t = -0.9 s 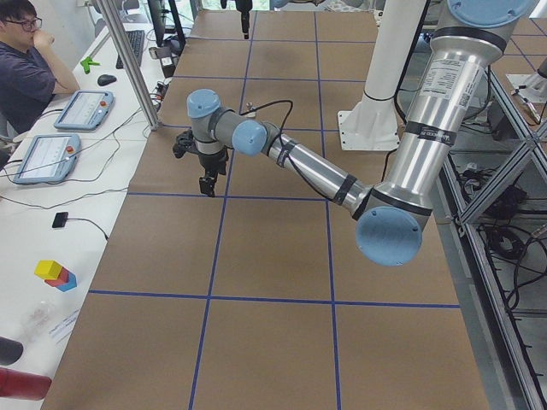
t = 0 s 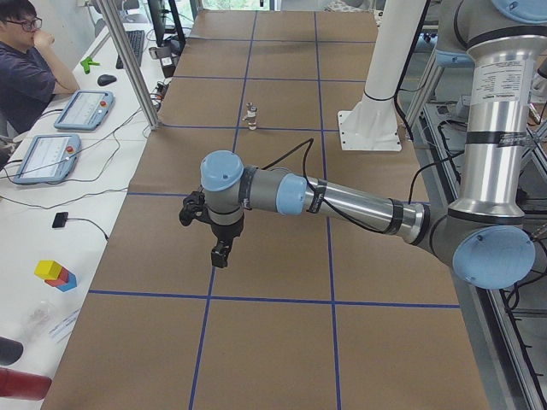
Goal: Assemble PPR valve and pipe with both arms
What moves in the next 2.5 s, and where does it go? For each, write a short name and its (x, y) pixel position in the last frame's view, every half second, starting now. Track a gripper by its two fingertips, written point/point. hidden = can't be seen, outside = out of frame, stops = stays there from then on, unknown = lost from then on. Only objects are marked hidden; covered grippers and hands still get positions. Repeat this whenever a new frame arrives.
robot's left gripper: (224, 264)/(236, 237) (232, 282)/(242, 252) (236, 292)/(244, 262) (237, 295)/(245, 265) stops
robot's right gripper: (262, 8)/(261, 2) (267, 8)/(267, 1) (266, 3)/outside (268, 3)/outside (272, 5)/outside (275, 6)/outside

